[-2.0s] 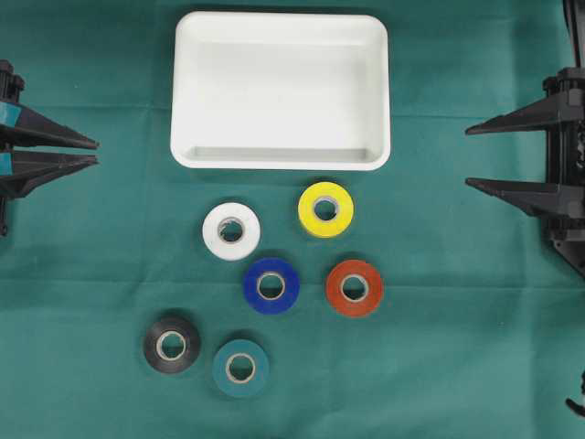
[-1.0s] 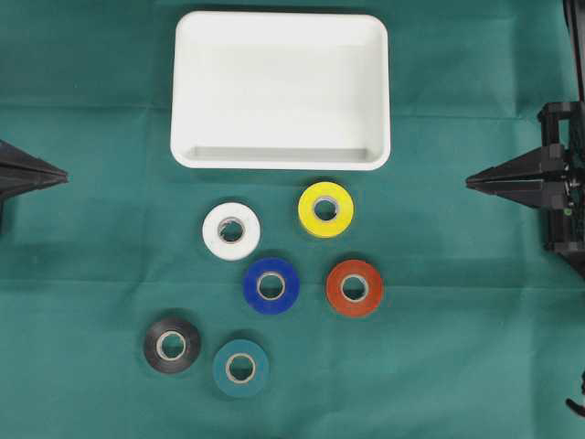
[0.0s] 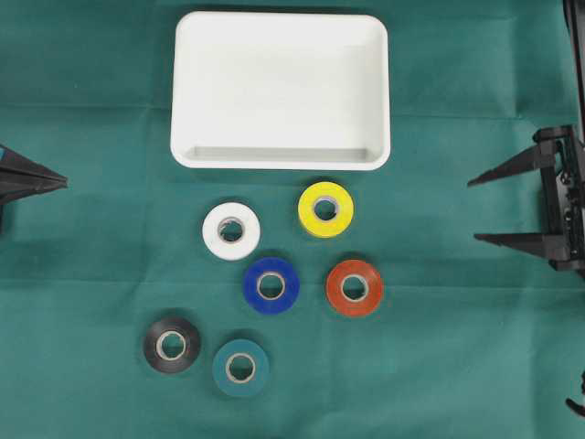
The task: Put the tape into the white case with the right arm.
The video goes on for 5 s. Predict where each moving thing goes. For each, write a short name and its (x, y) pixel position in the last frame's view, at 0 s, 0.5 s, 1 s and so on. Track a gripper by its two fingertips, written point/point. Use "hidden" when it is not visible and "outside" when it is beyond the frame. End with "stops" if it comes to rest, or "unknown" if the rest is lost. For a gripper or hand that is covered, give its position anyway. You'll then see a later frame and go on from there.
robot's right gripper: (483, 235)/(476, 191) (477, 242)/(470, 199) (426, 248)/(419, 205) (345, 258)/(338, 216) (276, 267)/(271, 226) (247, 270)/(242, 230) (236, 272)/(231, 232) (243, 268)/(238, 230) (246, 268)/(242, 230) (238, 270)/(234, 233) (236, 269)/(234, 232)

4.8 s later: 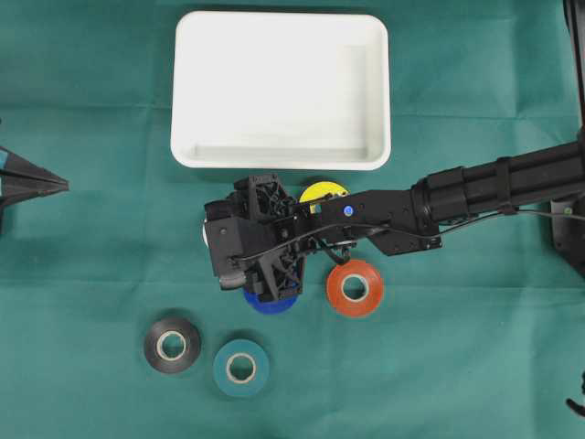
white tape roll: (231, 230) (231, 230) (230, 227) (223, 208) (216, 189) (221, 162) (229, 132) (230, 126) stops
robot's right gripper: (236, 270)/(233, 233) (233, 263)/(233, 240) (233, 258)/(233, 250) (224, 256)/(224, 248) (219, 229)/(219, 221) (221, 142)/(223, 135) (224, 131)/(226, 124) (222, 131)/(224, 124) (220, 137)/(224, 121) (262, 143)/(265, 126) (351, 156)/(354, 138)

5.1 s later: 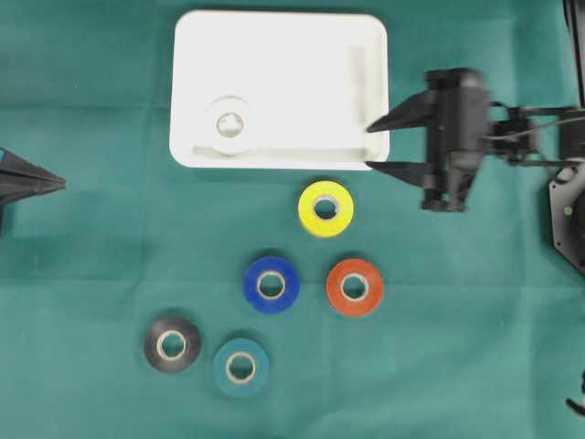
robot's right gripper: (371, 159)/(373, 141) (434, 169)/(437, 148) (466, 175)/(470, 154) (469, 194)/(470, 173) (478, 242)/(475, 220) (479, 249)/(475, 228) (444, 271)/(439, 249) (373, 300)/(368, 277) (296, 338)/(291, 316) (244, 355)/(239, 333) (232, 361)/(227, 339)

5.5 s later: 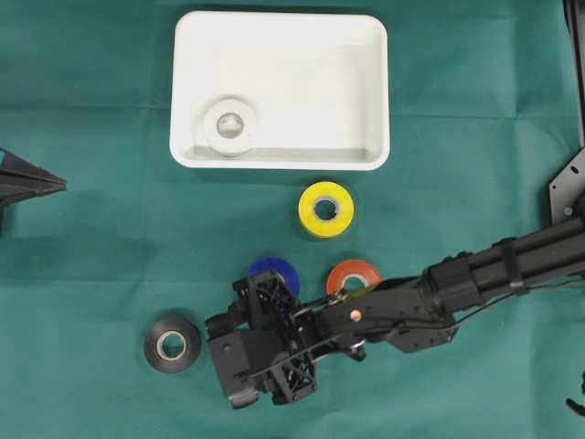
teal tape roll: hidden hidden hidden hidden hidden hidden (214, 167) (221, 114) (224, 78) (221, 69) (221, 68)
robot's right gripper: (244, 356)/(239, 334) (242, 356)/(238, 334) (238, 356)/(235, 339) (238, 353)/(237, 347) (232, 353)/(231, 347) (220, 301)/(220, 294) (214, 151)/(216, 144) (234, 69)/(236, 63) (233, 74)/(242, 52) (233, 91)/(251, 45) (301, 112)/(318, 65)

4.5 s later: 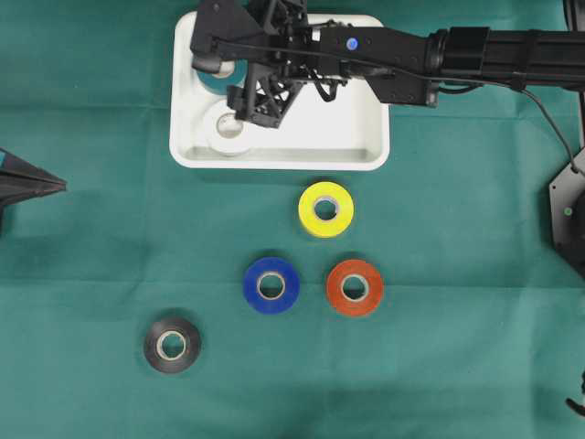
robot's right gripper: (233, 91)/(250, 45) (300, 111)/(317, 65) (379, 145)/(392, 98) (443, 160)/(456, 112) (455, 174)/(466, 127) (467, 217)/(469, 168) (463, 224)/(463, 175) (414, 232)/(412, 183) (356, 243)/(354, 195) (338, 249)/(335, 201) (335, 254)/(333, 208)

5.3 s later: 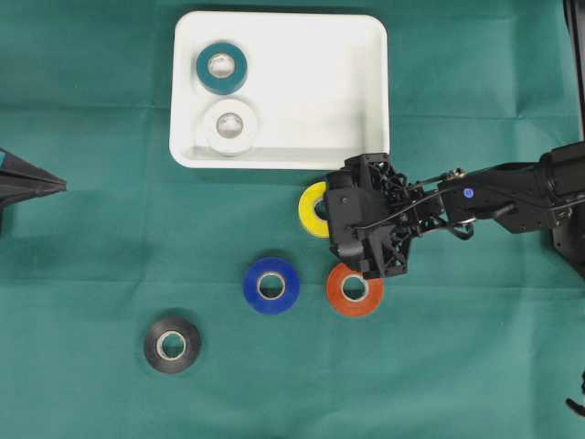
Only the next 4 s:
yellow tape roll: (325, 209) (327, 208) (324, 204) (320, 200) (317, 193) (328, 127) (347, 122) (346, 124) (341, 126)
robot's right gripper: (337, 251)/(335, 205) (336, 245)/(335, 206) (328, 232)/(327, 226) (328, 236)/(327, 230) (323, 218)/(323, 211) (325, 147)/(326, 141) (349, 147)/(350, 141) (345, 164)/(356, 120) (389, 166)/(400, 122)

